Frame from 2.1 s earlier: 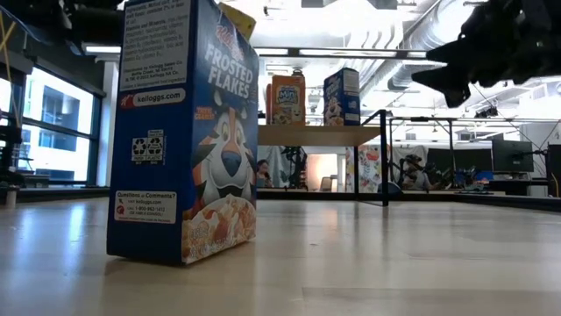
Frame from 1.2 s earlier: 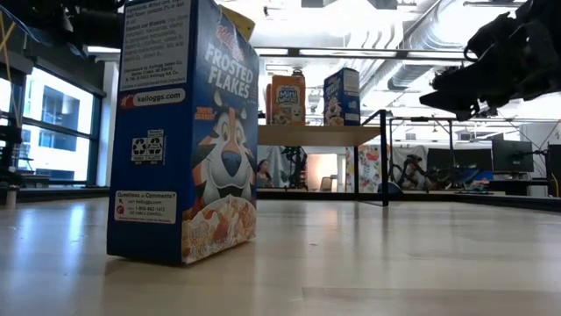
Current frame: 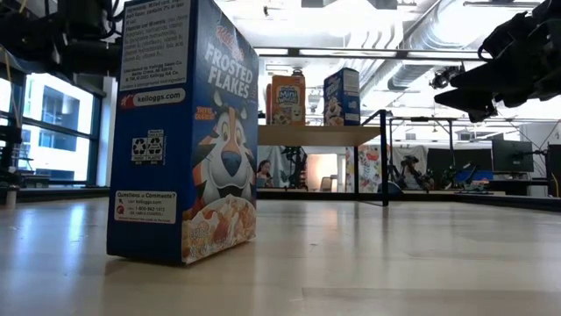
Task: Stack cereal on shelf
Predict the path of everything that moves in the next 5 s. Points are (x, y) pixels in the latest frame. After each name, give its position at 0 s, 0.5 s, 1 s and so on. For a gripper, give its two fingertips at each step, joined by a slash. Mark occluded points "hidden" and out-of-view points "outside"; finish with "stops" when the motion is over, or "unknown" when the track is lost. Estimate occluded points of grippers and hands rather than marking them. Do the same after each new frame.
robot's left gripper: (202, 63)/(206, 56) (202, 64)/(206, 58) (205, 77)/(209, 71) (208, 79)/(213, 74) (207, 84)/(212, 79) (207, 91)/(213, 85) (205, 93)/(213, 86) (198, 85)/(207, 78) (186, 76)/(195, 69) (189, 60)/(194, 49) (205, 72)/(214, 63)

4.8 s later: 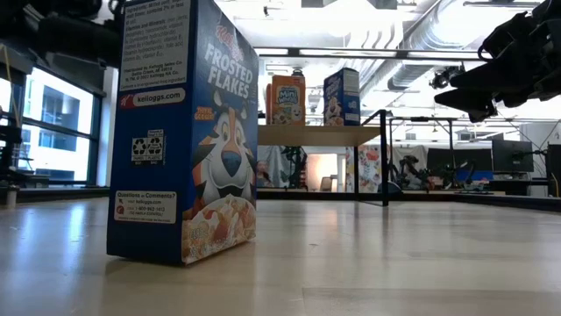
robot's left gripper: (199, 63)/(206, 53) (208, 85)/(218, 78) (204, 89)/(216, 83) (205, 86)/(216, 80) (217, 62)/(226, 55) (225, 21)/(233, 11) (202, 2)/outside (184, 7)/outside stops
robot's right gripper: (449, 84)/(435, 99) (449, 84)/(435, 99) (449, 84)/(435, 99) (449, 84)/(435, 99) (449, 84)/(435, 99) (449, 84)/(435, 99) (445, 73)/(432, 89) (447, 2)/(438, 21) outside (355, 13)/(360, 24) (329, 67)/(339, 76)

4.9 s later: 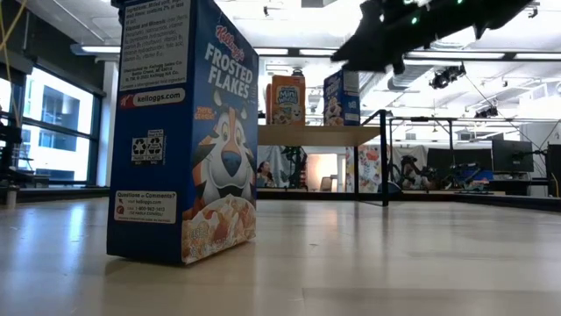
robot's right gripper: (332, 56)/(342, 66) (324, 93)/(337, 99) (328, 100)/(341, 105) (333, 97)/(347, 101) (334, 97)/(349, 101) (323, 86)/(336, 92) (304, 35)/(307, 49) (305, 8)/(303, 21) outside outside outside

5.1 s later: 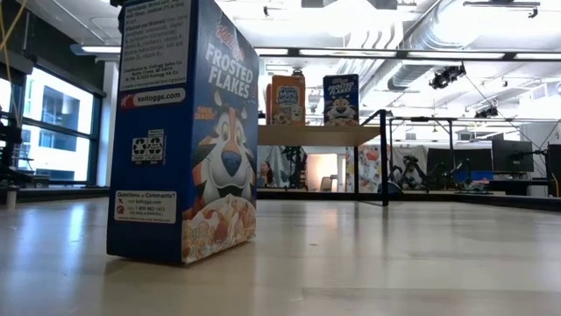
robot's left gripper: (185, 7)/outside (185, 8)/outside (184, 12)/outside (184, 12)/outside (183, 14)/outside (182, 18)/outside (183, 20)/outside stops
robot's right gripper: outside outside outside outside outside outside outside outside outside/(193, 19) (263, 36)/(200, 57) (269, 87)/(207, 99)

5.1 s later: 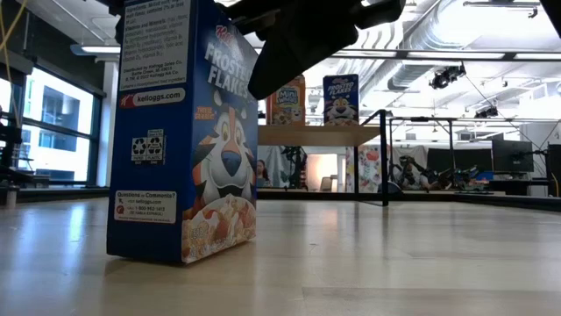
blue Frosted Flakes box: (184, 125) (188, 125) (204, 126) (221, 96) (239, 65) (262, 39) (303, 31) (333, 47) (341, 75) (344, 94) (346, 96)
robot's right gripper: (267, 88)/(208, 99) (259, 88)/(214, 97) (262, 88)/(224, 99) (249, 31)/(224, 52) (266, 45)/(249, 61) (278, 26)/(271, 38) (317, 12)/(315, 22) (347, 40)/(349, 47) (353, 72)/(356, 78) (351, 80)/(355, 85) (352, 84)/(356, 88)

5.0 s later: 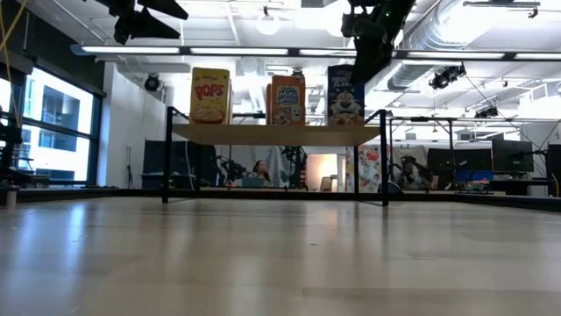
robot's left gripper: (183, 22)/(190, 4) (183, 23)/(190, 4) (183, 22)/(190, 4) (183, 22)/(190, 4) (183, 23)/(190, 4) (183, 22)/(190, 4) (183, 22)/(190, 4) (183, 22)/(190, 4) (183, 22)/(190, 3) outside outside
robot's right gripper: (352, 84)/(356, 88) (353, 85)/(357, 88) (353, 85)/(358, 89) (354, 82)/(360, 87) (359, 77)/(365, 82) (369, 54)/(376, 63) (384, 37)/(389, 50) (396, 26)/(403, 39) (400, 3)/(409, 20) outside/(412, 13) outside/(414, 13)

